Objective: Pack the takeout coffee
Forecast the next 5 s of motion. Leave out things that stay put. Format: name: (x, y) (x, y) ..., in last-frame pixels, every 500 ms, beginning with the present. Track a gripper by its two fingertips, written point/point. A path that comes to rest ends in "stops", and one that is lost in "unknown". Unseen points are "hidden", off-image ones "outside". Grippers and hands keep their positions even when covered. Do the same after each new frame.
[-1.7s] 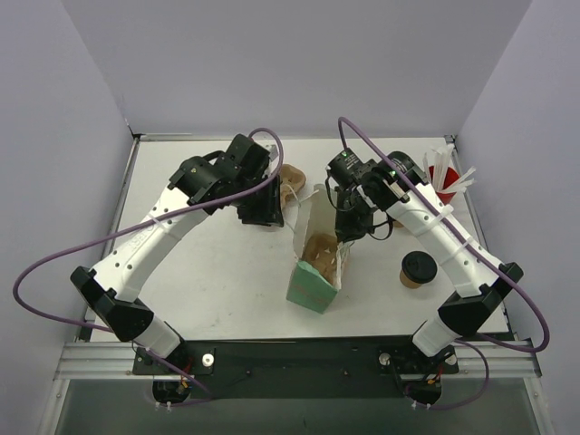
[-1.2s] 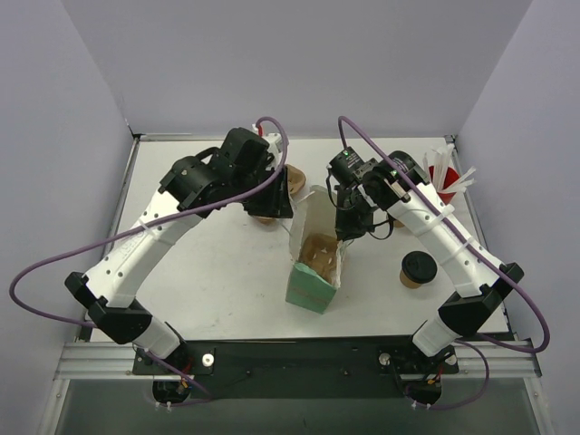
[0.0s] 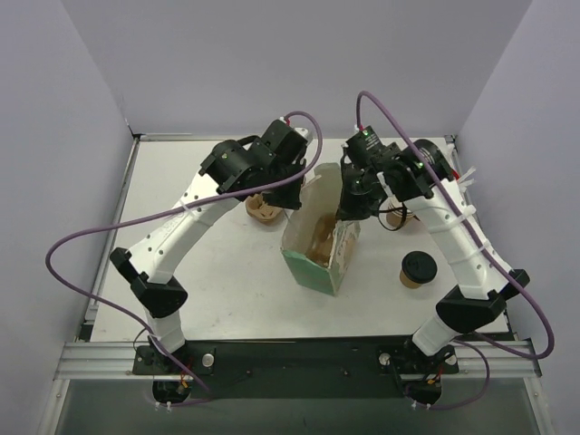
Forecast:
green paper bag: (319, 235) (312, 224) (303, 238) (293, 255) (284, 242) (285, 247) (294, 246) (302, 235) (299, 225) stops
brown pulp cup carrier: (322, 245) (313, 232) (302, 244) (289, 258) (278, 238) (279, 251) (286, 251) (298, 242) stops
robot's left gripper: (297, 207)/(297, 207) (293, 222)/(293, 222) (281, 214)/(281, 214) (270, 218)/(270, 218) (272, 215)/(272, 215) (274, 210)/(274, 210) (287, 202)/(287, 202) (293, 215)/(293, 215) stops
robot's right gripper: (336, 217)/(336, 217) (333, 237)/(333, 237) (335, 242)/(335, 242) (339, 254)/(339, 254) (319, 250)/(334, 249) (359, 214)/(382, 220) (398, 245)/(420, 260) (410, 252)/(433, 270) stops

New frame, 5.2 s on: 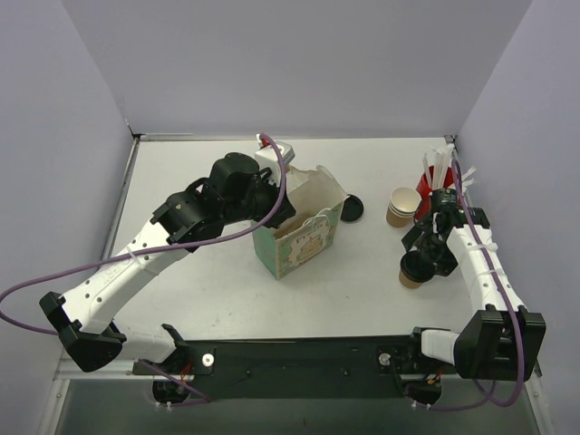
green paper bag: (298, 224) (298, 224) (298, 224) (297, 223) (296, 223) (296, 223) (296, 223) (296, 222) (295, 219) (301, 225) (311, 227)
brown coffee cup with black lid: (416, 270) (416, 272) (416, 272) (415, 264) (411, 260) (409, 261) (409, 260) (408, 249) (399, 226) (354, 216) (332, 219)
brown pulp cup carrier: (299, 238) (299, 238) (299, 238) (299, 238) (299, 238) (299, 238) (299, 238) (297, 237) (295, 233) (301, 232) (311, 230)
robot's left gripper: (294, 211)/(294, 211) (294, 211)/(294, 211) (294, 211)/(294, 211) (275, 178)/(281, 180) (275, 161)/(285, 165) (275, 163)/(286, 169) (277, 167)/(289, 174) (276, 176)/(286, 182) (286, 183)/(286, 183) (298, 195)/(298, 195) (302, 192)/(302, 192)
robot's right gripper: (409, 252)/(432, 271) (409, 255)/(433, 274) (409, 259)/(430, 276) (410, 250)/(431, 266) (404, 247)/(426, 263) (405, 249)/(426, 264) (405, 248)/(427, 264) (405, 244)/(427, 260) (399, 208)/(421, 224) (350, 186)/(370, 200) (331, 211)/(351, 223)

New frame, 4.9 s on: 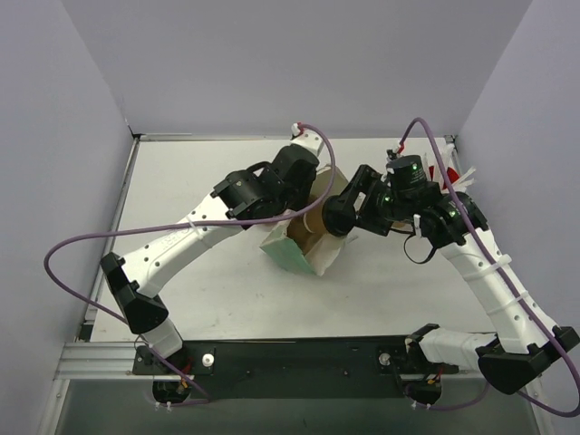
green paper bag: (308, 227) (327, 228) (327, 235) (326, 237) (326, 231) (311, 238) (306, 238) (304, 238) (302, 238) (300, 238) (296, 238)
brown coffee cup with black lid: (332, 217) (332, 228) (334, 239) (331, 245) (325, 232) (313, 245) (307, 246) (302, 247) (299, 249) (297, 246) (295, 242)
brown pulp cup carrier: (309, 230) (321, 231) (327, 236) (328, 240) (325, 238) (311, 245) (306, 246) (302, 247) (299, 248) (297, 248) (294, 248)
robot's left gripper: (302, 193)/(302, 193) (311, 200)/(311, 200) (314, 211)/(314, 211) (314, 213)/(314, 213) (301, 208)/(301, 208) (282, 219)/(282, 219) (273, 217)/(273, 217) (265, 223)/(265, 223) (262, 221)/(262, 221) (251, 221)/(262, 216) (254, 203)/(266, 199)
robot's right gripper: (330, 208)/(350, 219) (330, 219)/(352, 228) (328, 230)/(351, 237) (323, 239)/(348, 243) (314, 221)/(339, 225) (301, 238)/(326, 239) (293, 243)/(318, 243) (287, 243)/(313, 243) (286, 244)/(311, 243) (284, 241)/(310, 239) (281, 233)/(307, 230)

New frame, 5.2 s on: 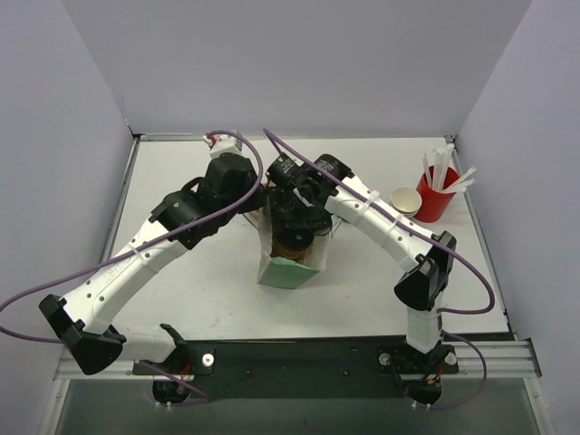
green paper bag: (295, 237) (294, 247) (293, 259) (287, 260) (282, 259) (281, 262) (281, 266) (278, 269) (275, 272) (275, 274) (284, 267)
brown coffee cup with black lid: (295, 241) (297, 238) (299, 234) (296, 229) (289, 245) (286, 254) (283, 263) (282, 267) hidden hidden hidden
brown pulp cup carrier: (293, 248) (292, 258) (290, 270) (284, 268) (280, 268) hidden hidden hidden hidden hidden hidden
robot's left gripper: (259, 192)/(266, 190) (261, 196)/(261, 196) (264, 213)/(264, 213) (255, 215)/(255, 215) (245, 218)/(245, 218) (236, 225)/(236, 225) (236, 225)/(236, 225) (237, 223)/(237, 222) (235, 227)/(236, 226) (233, 228)/(233, 228) (239, 226)/(240, 225)
robot's right gripper: (282, 233)/(307, 230) (284, 228)/(310, 225) (288, 230)/(314, 224) (282, 224)/(308, 219) (274, 243)/(301, 239) (271, 260)/(297, 255) (269, 267)/(295, 262) (268, 271)/(293, 265) (266, 276)/(292, 269) (264, 281)/(289, 274) (282, 256)/(307, 249)

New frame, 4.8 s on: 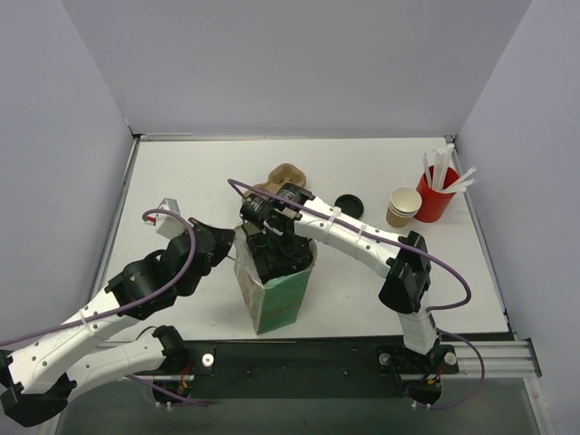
green paper bag: (275, 275) (294, 258) (306, 248) (306, 249) (306, 250) (307, 251) (308, 252) (307, 244) (307, 241) (309, 245) (310, 246)
robot's left gripper: (231, 231)/(232, 231) (256, 216)/(256, 215) (259, 213)/(259, 213) (258, 214)/(258, 213) (261, 214)/(261, 214) (264, 213)/(264, 213) (265, 213)/(266, 213) (264, 212)/(265, 212) (263, 209)/(264, 208) (267, 210)/(268, 210) (268, 210)/(269, 210)
robot's right gripper: (269, 282)/(294, 274) (295, 233)/(319, 226) (292, 252)/(316, 245) (293, 262)/(317, 255) (295, 266)/(318, 259) (295, 267)/(318, 260) (294, 266)/(317, 259) (294, 261)/(317, 254) (298, 255)/(322, 247) (298, 265)/(321, 257) (297, 265)/(320, 258)

